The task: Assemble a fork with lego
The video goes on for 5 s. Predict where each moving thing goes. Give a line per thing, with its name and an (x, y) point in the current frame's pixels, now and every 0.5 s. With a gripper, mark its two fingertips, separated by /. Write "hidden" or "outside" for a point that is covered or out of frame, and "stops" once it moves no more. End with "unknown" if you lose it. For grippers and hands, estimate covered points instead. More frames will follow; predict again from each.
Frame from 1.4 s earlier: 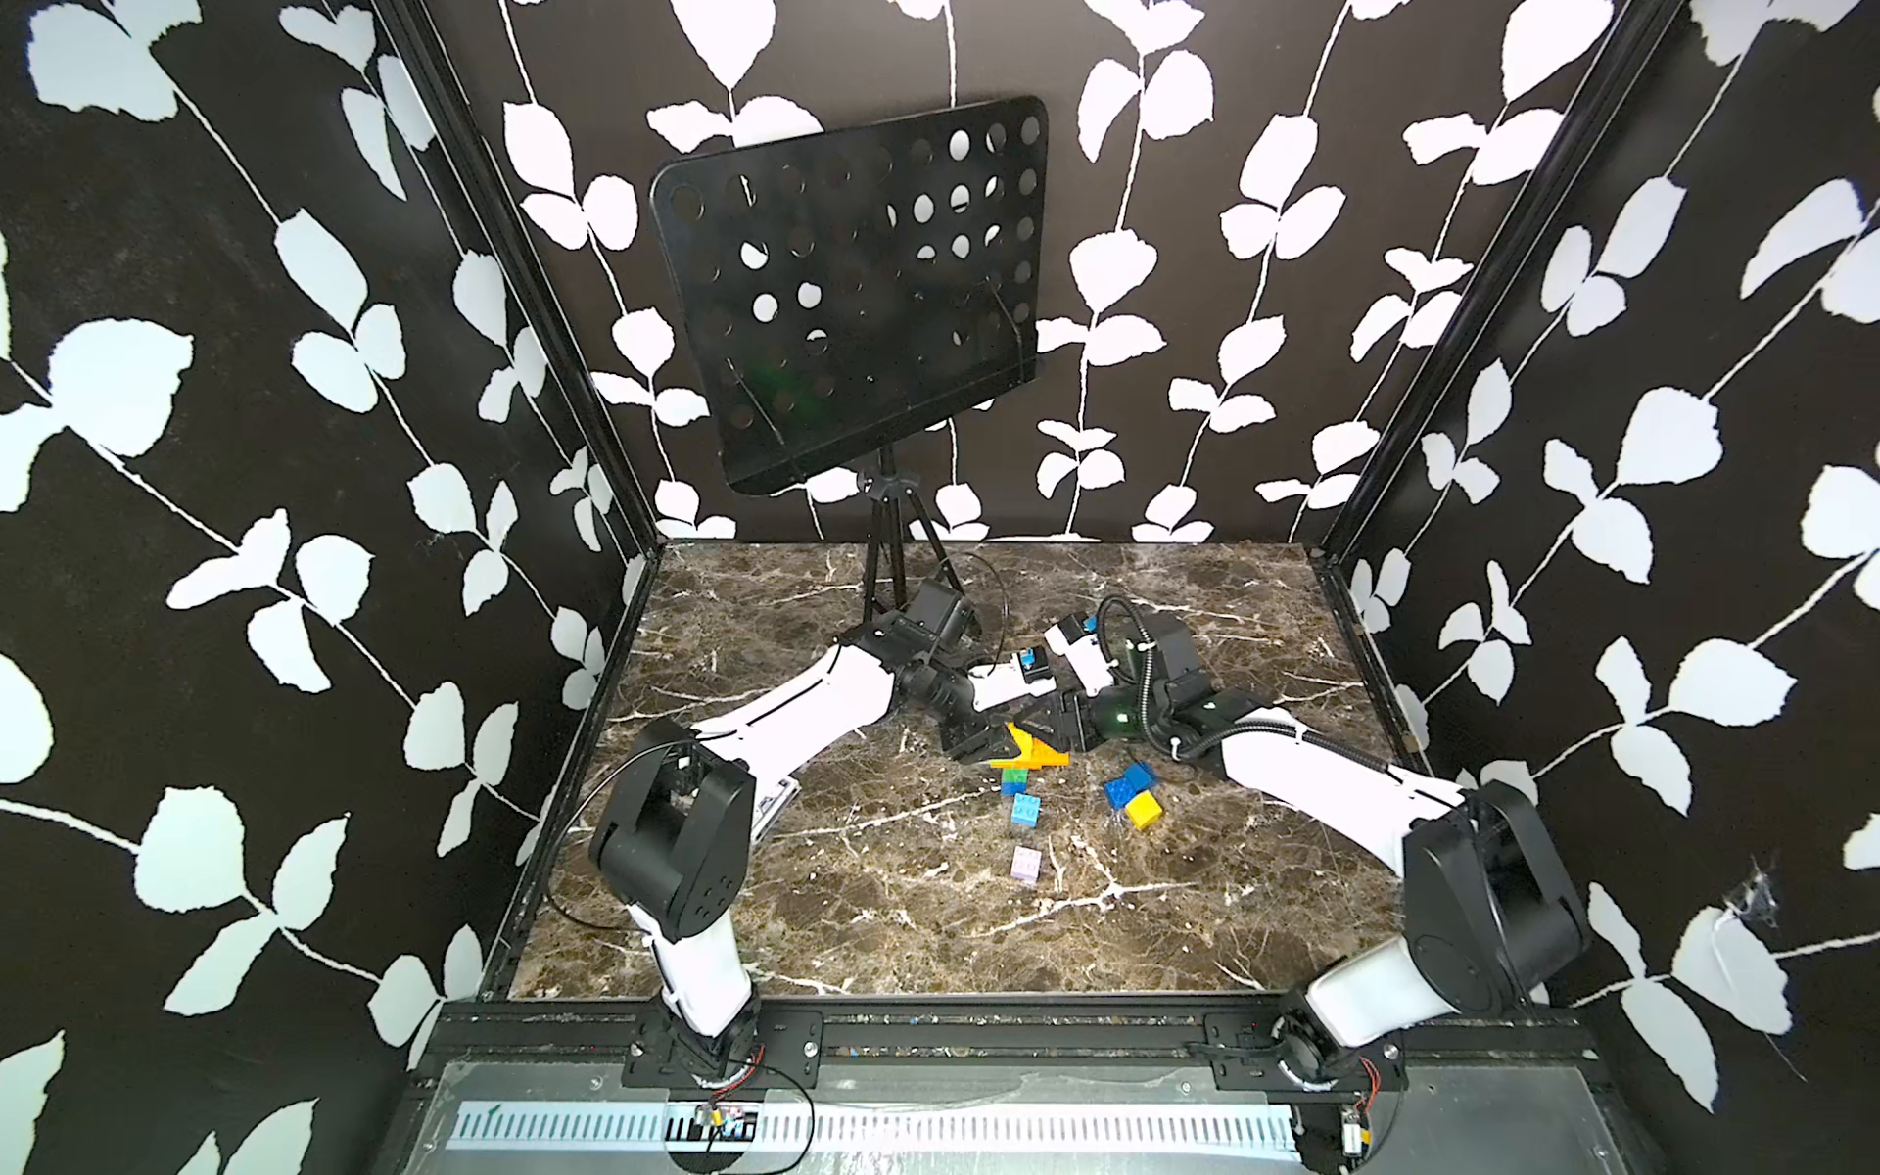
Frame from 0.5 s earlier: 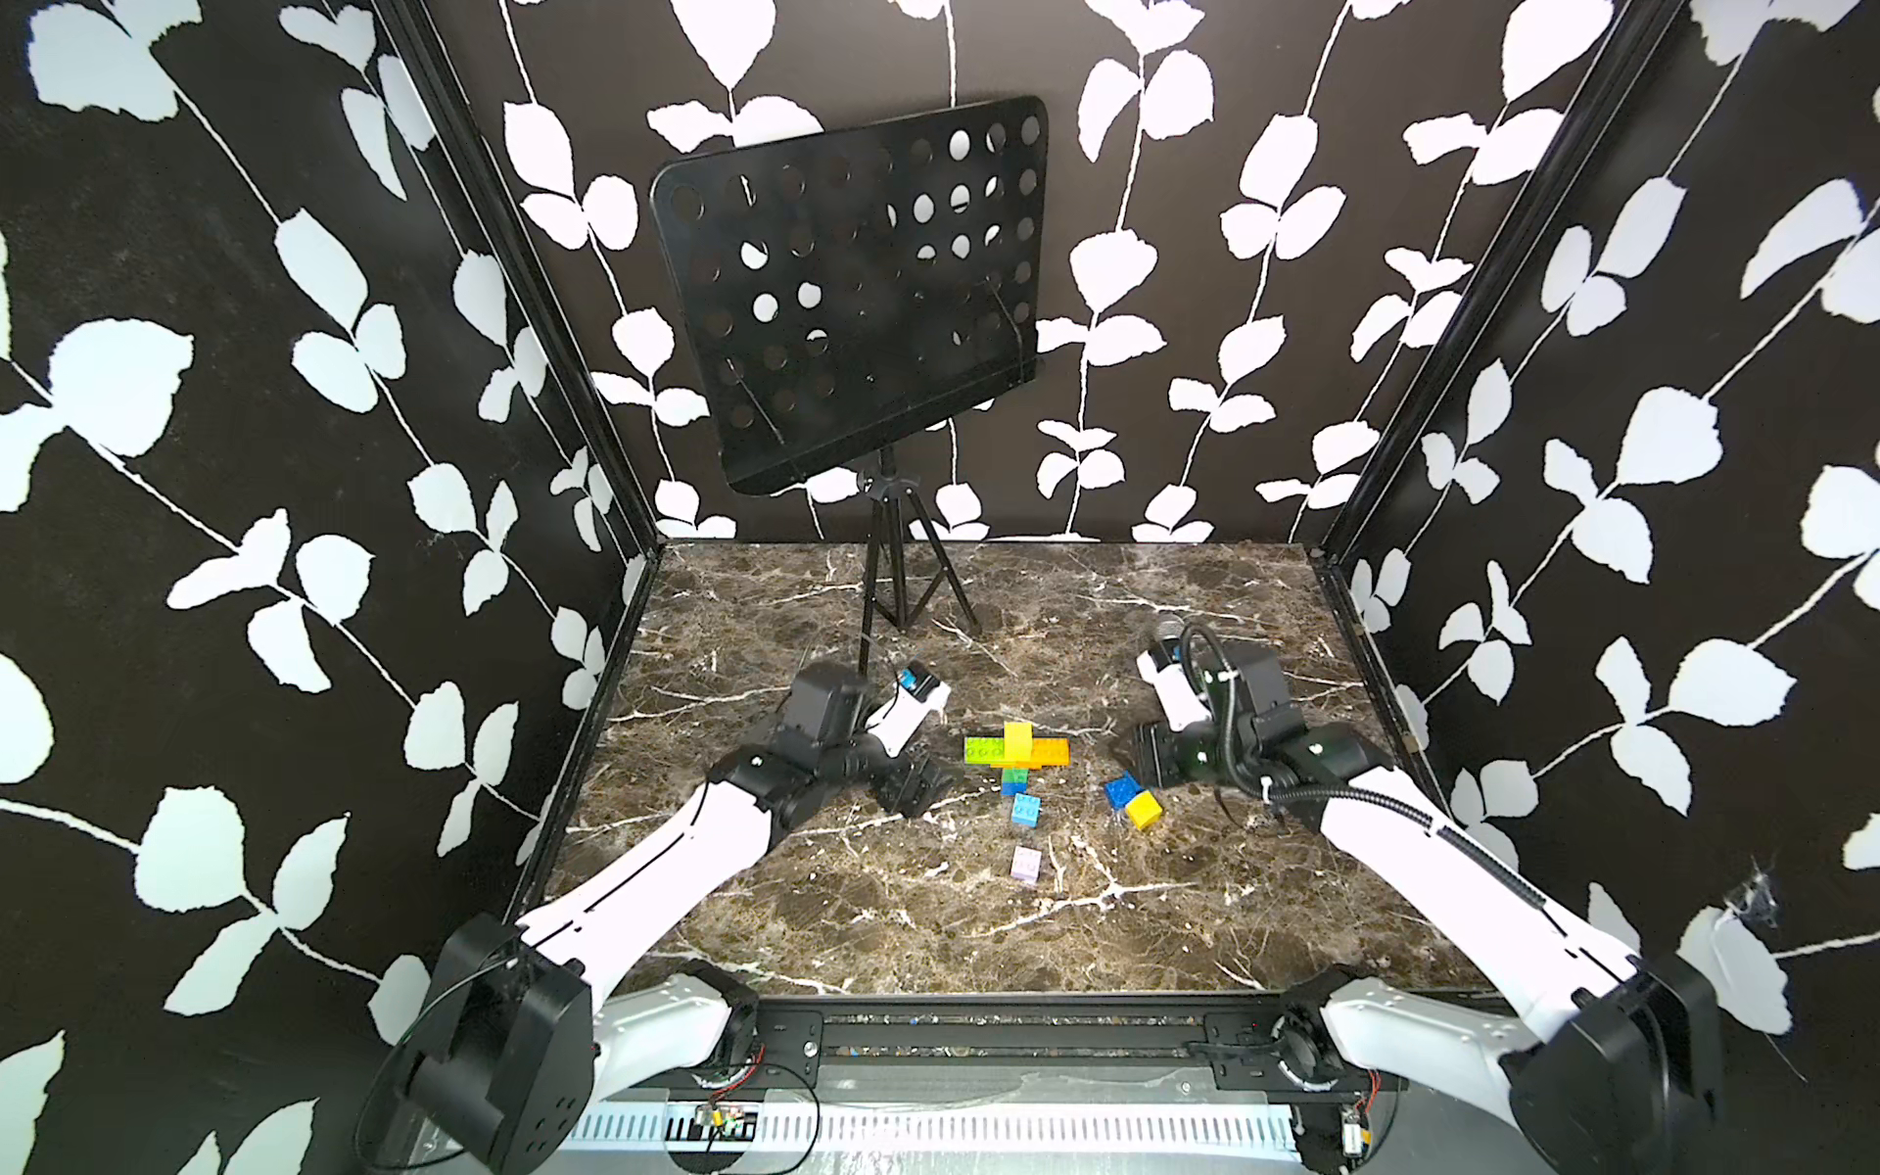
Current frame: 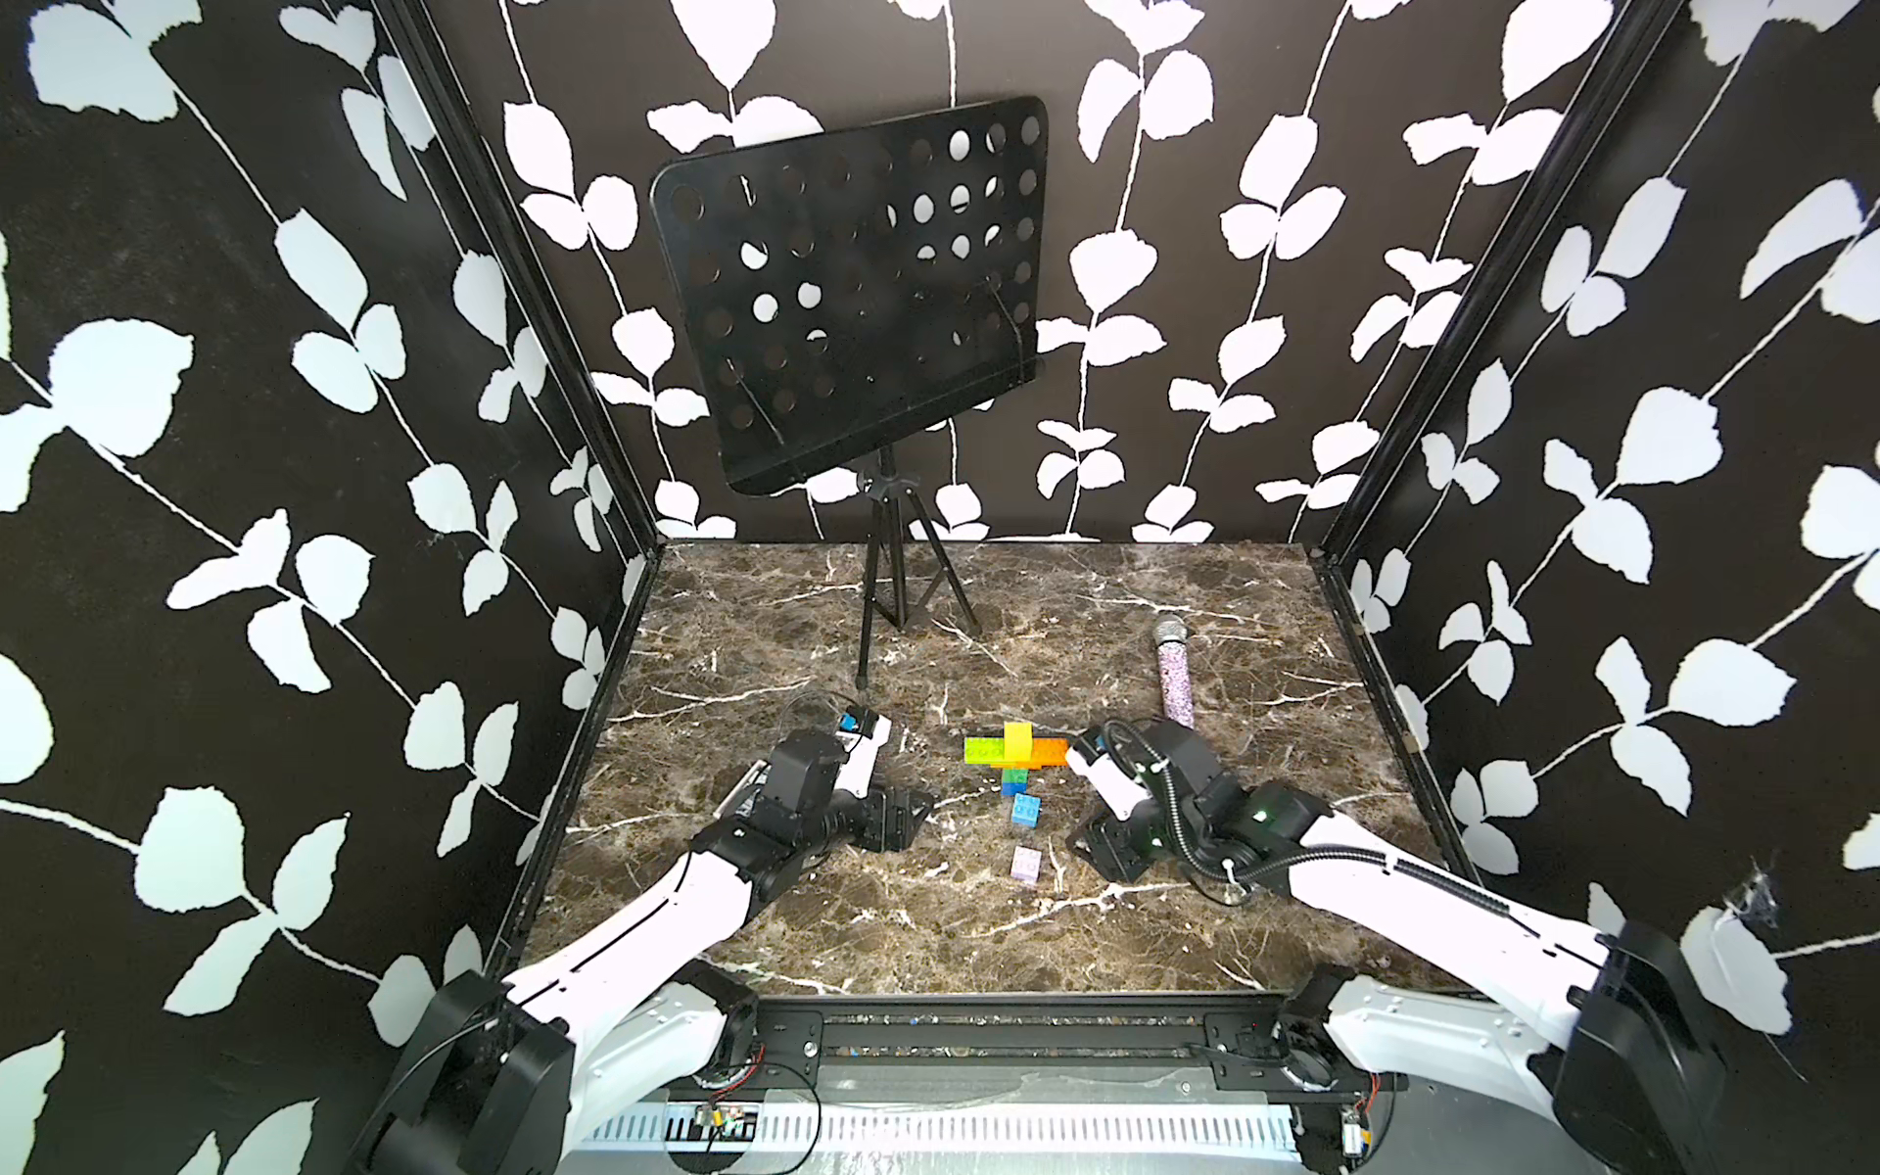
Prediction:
pale pink lego brick: (1025, 864) hidden hidden hidden hidden (1009, 801) (1024, 735) (1020, 721) stops
robot's left gripper: (887, 791)/(931, 800) (863, 795)/(908, 792) (856, 809)/(901, 803) (853, 812)/(899, 805) (850, 817)/(896, 809) (858, 809)/(899, 798) (884, 769)/(923, 761) (909, 745)/(945, 736) (931, 744)/(967, 737) (946, 744)/(981, 738) (951, 749)/(987, 743)
robot's right gripper: (1069, 843)/(1097, 821) (1033, 849)/(1054, 815) (1030, 881)/(1045, 845) (1020, 877)/(1028, 854) (1020, 877)/(1026, 859) (998, 818)/(1002, 798) (1032, 739)/(1031, 718) (1016, 721)/(1014, 702) stops

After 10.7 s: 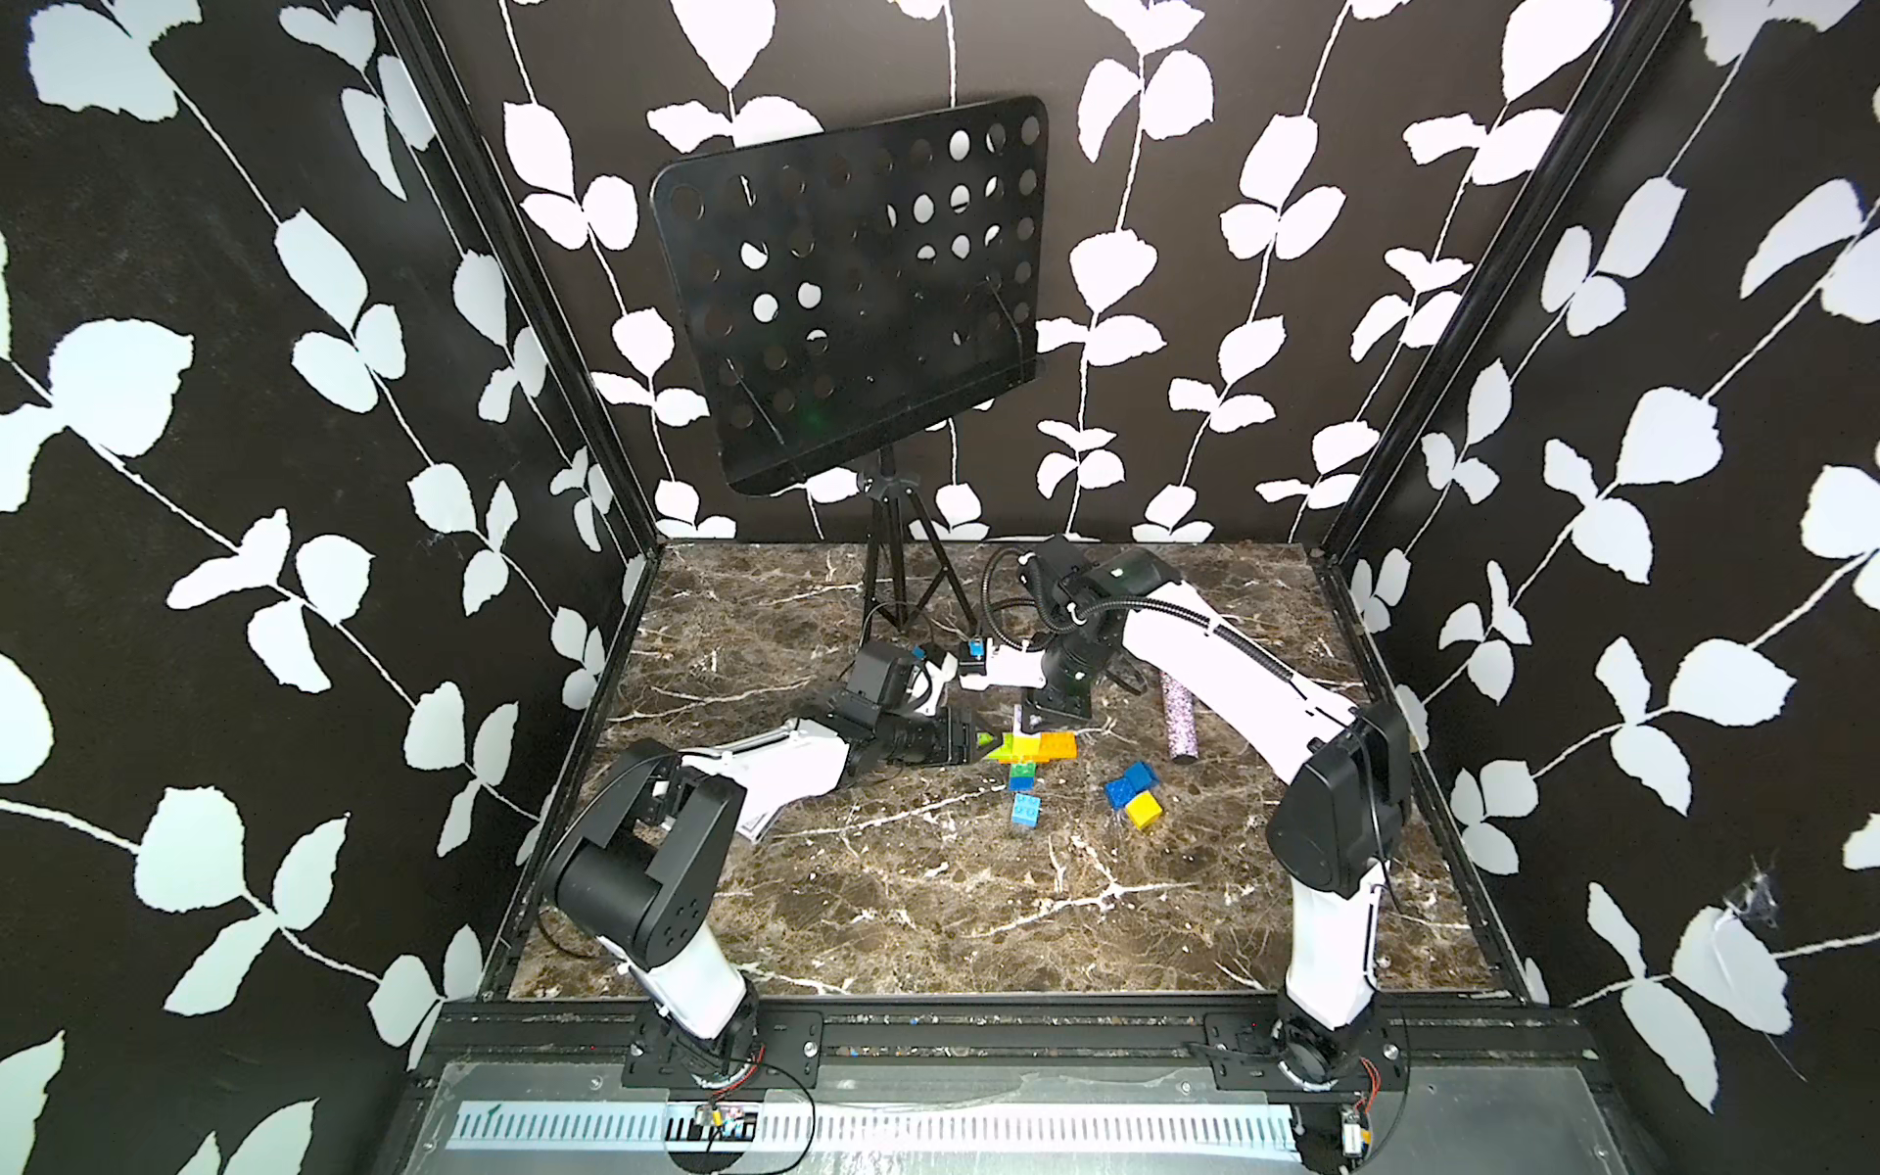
robot's left gripper: (966, 745)/(1000, 741) (967, 744)/(1001, 740) (967, 742)/(1002, 738) (967, 742)/(1002, 738) (967, 742)/(1002, 738) (965, 738)/(1002, 733) (933, 705)/(977, 703) (895, 781)/(940, 775) stops
robot's right gripper: (1027, 728)/(1028, 711) (1029, 728)/(1029, 711) (1030, 728)/(1030, 711) (1027, 730)/(1026, 713) (1028, 733)/(1027, 716) (1025, 731)/(1026, 699) (1081, 692)/(1105, 658) (1113, 814)/(1138, 793) (1040, 839)/(1059, 808) (1023, 834)/(1038, 801) (1013, 831)/(1022, 808)

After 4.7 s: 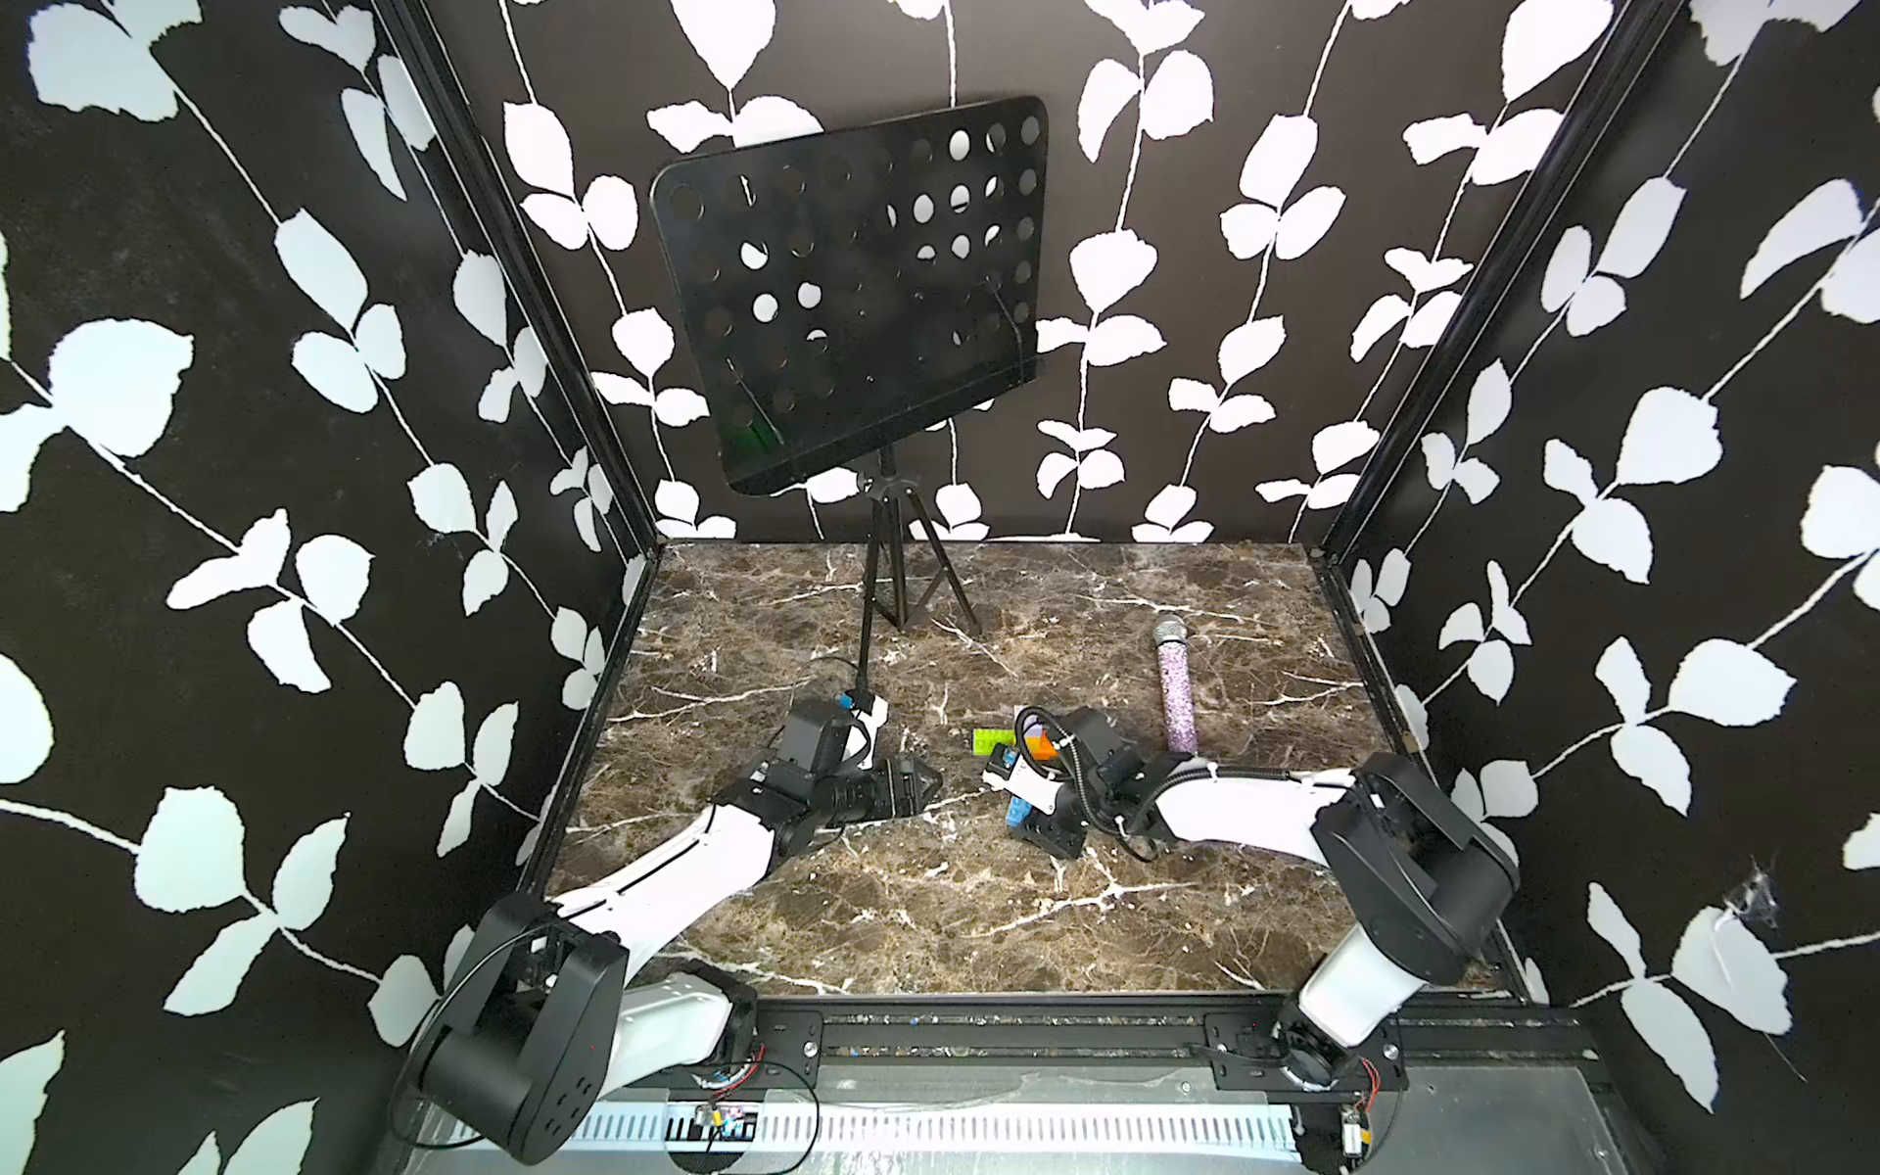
light blue lego brick: (1019, 811) (1016, 806) (1015, 769) (1014, 732) (1018, 728) (1047, 750) (1048, 753) (1043, 752) (1028, 734) (1002, 708) (992, 715)
robot's left gripper: (896, 786)/(939, 779) (893, 786)/(936, 779) (888, 779)/(929, 770) (910, 747)/(946, 734) (953, 706)/(976, 689) (985, 712)/(1004, 698) (995, 726)/(1010, 717) (998, 730)/(1010, 724) (988, 744)/(1003, 734) (960, 733)/(980, 718) (960, 729)/(974, 705)
robot's right gripper: (1015, 836)/(1028, 807) (1013, 834)/(1020, 814) (1017, 831)/(1023, 810) (1018, 767)/(1024, 743) (1014, 748)/(1020, 725) (1056, 767)/(1063, 745) (1047, 772)/(1054, 751) (1042, 772)/(1049, 751) (1033, 755)/(1039, 733) (1003, 727)/(1006, 705) (984, 737)/(985, 716)

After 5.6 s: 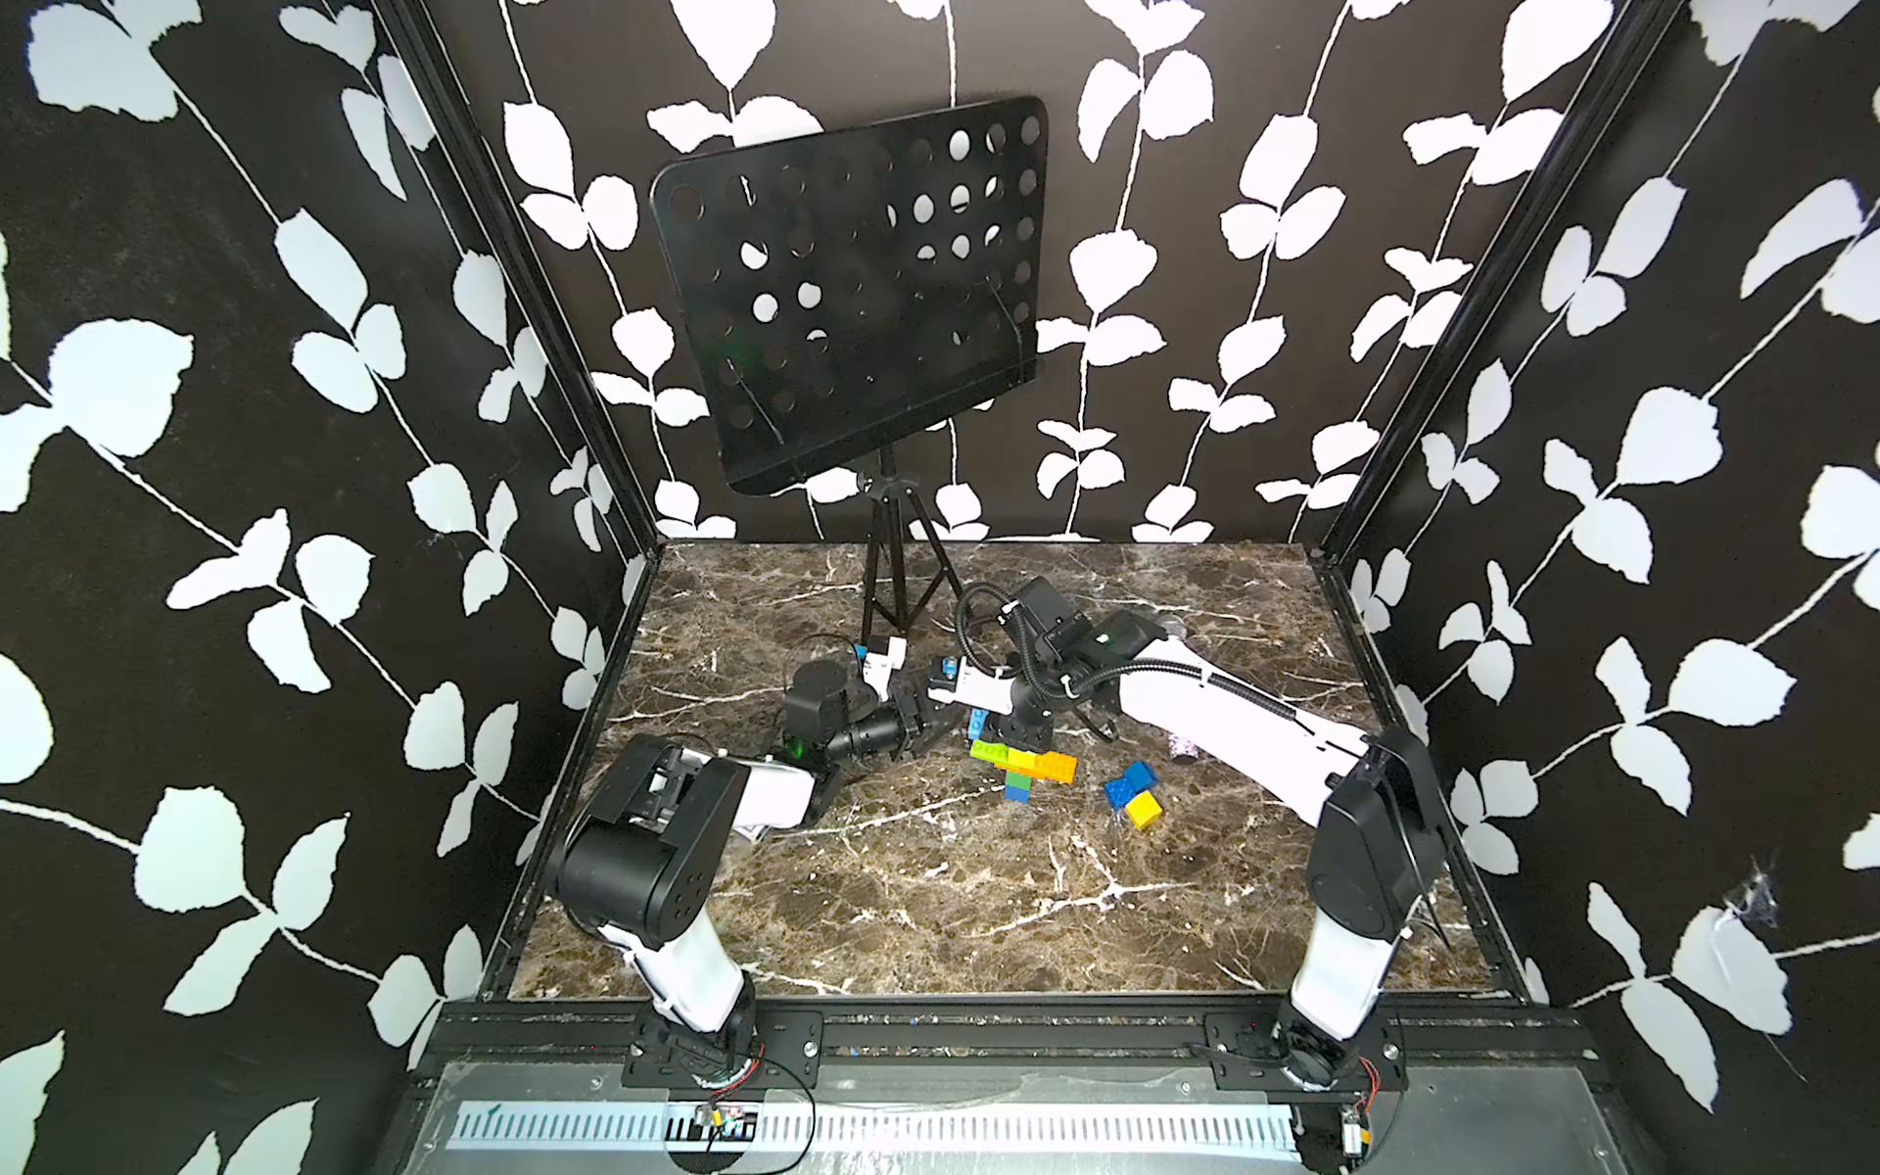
light blue lego brick: (981, 723) (978, 731) (943, 805) (849, 852) (847, 856) (846, 858) (846, 858) (879, 828) (948, 787) (982, 790) (988, 788)
robot's left gripper: (962, 716)/(975, 694) (964, 730)/(978, 709) (966, 749)/(982, 729) (941, 744)/(965, 728) (856, 790)/(898, 777) (818, 870)/(865, 863) (829, 856)/(870, 855) (867, 843)/(887, 842) (958, 786)/(968, 780) (988, 792)/(992, 784) (994, 791)/(997, 783)
robot's right gripper: (983, 739)/(987, 716) (980, 746)/(986, 725) (982, 747)/(988, 723) (975, 727)/(984, 701) (986, 762)/(999, 735) (1007, 802)/(1022, 777) (1014, 815)/(1030, 791) (1017, 816)/(1033, 792) (1011, 860)/(1017, 820) (999, 818)/(1003, 777) (994, 810)/(995, 774)

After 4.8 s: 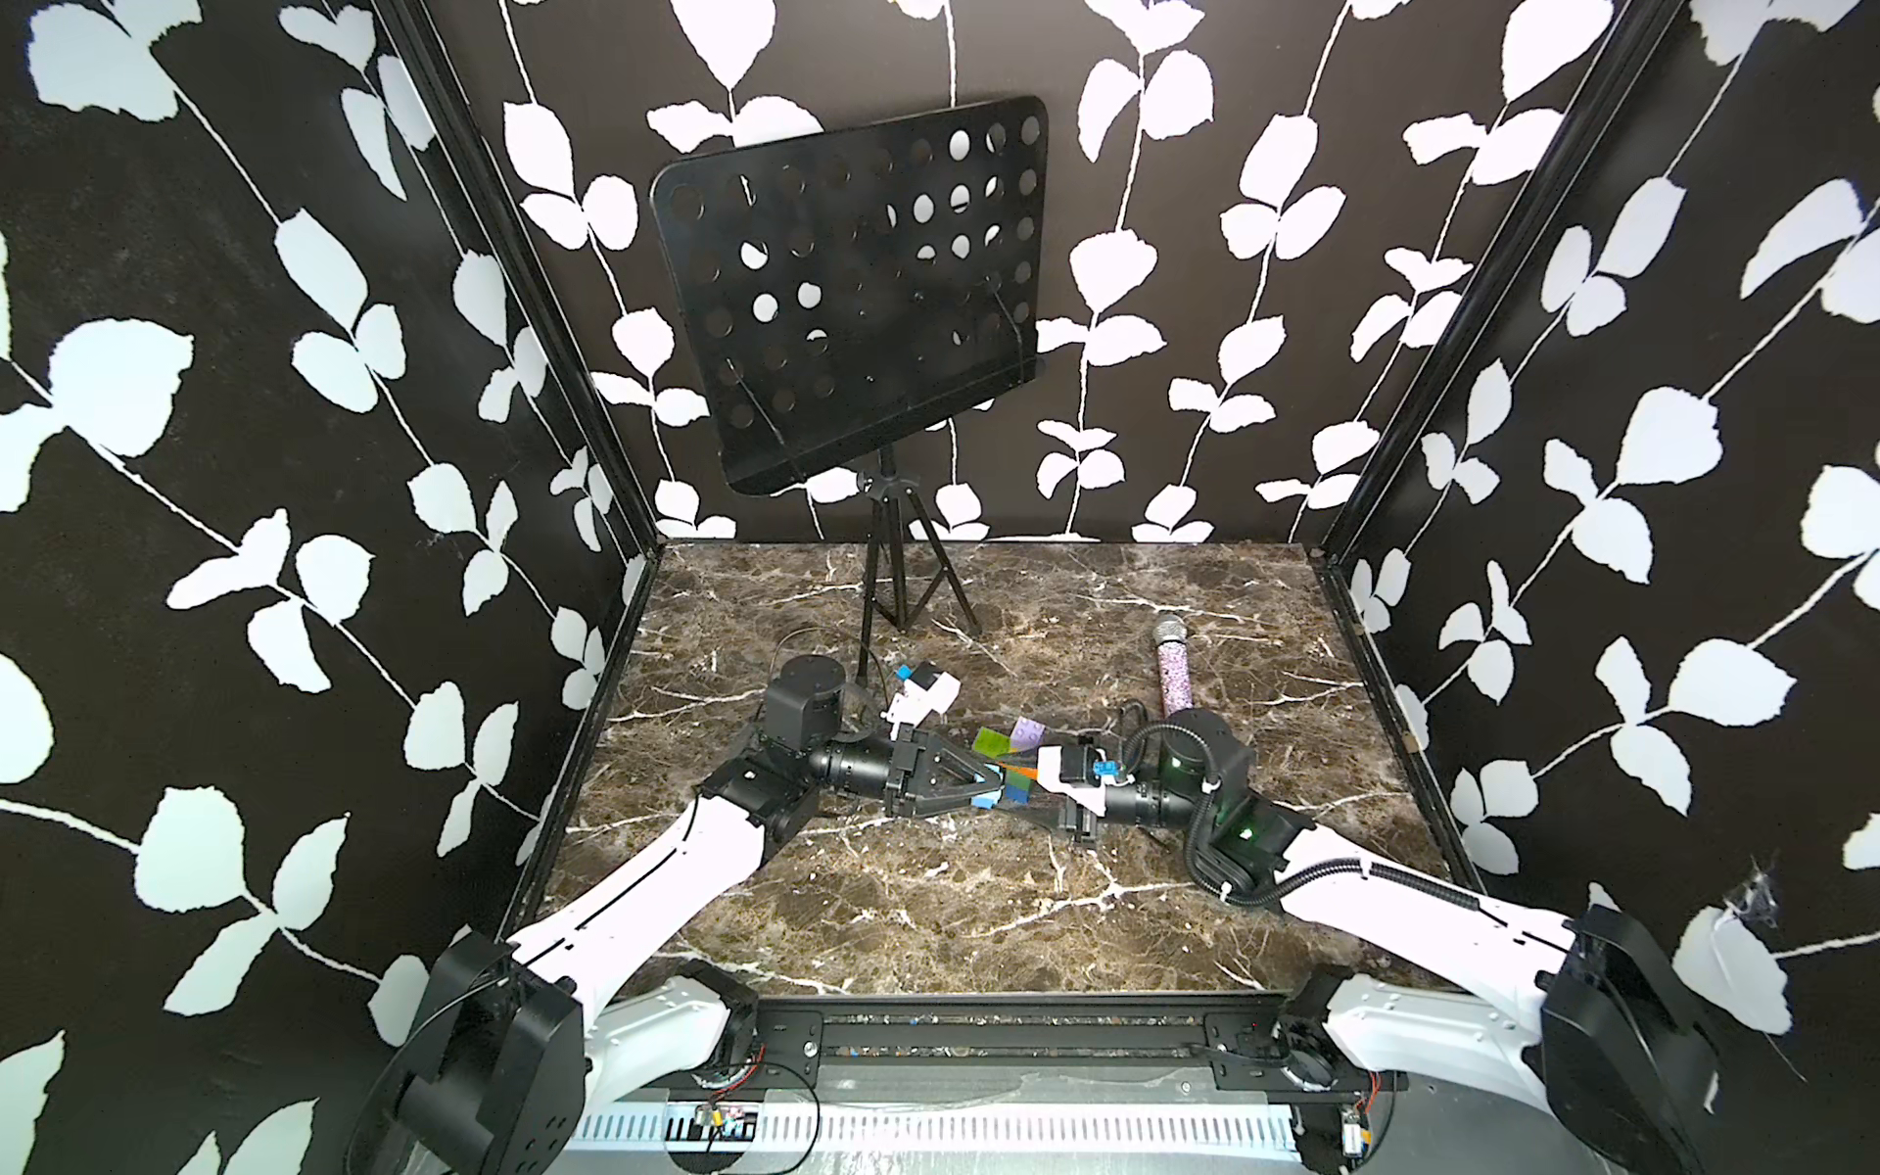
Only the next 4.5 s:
light blue lego brick: (987, 790) (989, 784) (990, 781) (990, 781) (990, 781) (990, 780) (995, 768) (1020, 738) (1009, 691) (989, 686)
robot's left gripper: (993, 794)/(996, 786) (996, 787)/(999, 779) (996, 787)/(1000, 779) (996, 783)/(999, 776) (996, 785)/(999, 778) (995, 788)/(998, 781) (993, 788)/(999, 775) (934, 756)/(959, 742) (923, 747)/(951, 728) (926, 739)/(935, 707)
robot's right gripper: (995, 810)/(998, 770) (991, 803)/(993, 765) (993, 801)/(994, 766) (990, 805)/(990, 772) (992, 807)/(992, 766) (991, 802)/(990, 770) (990, 795)/(990, 769) (1028, 751)/(1033, 730) (1009, 687)/(1017, 670) (982, 700)/(990, 683)

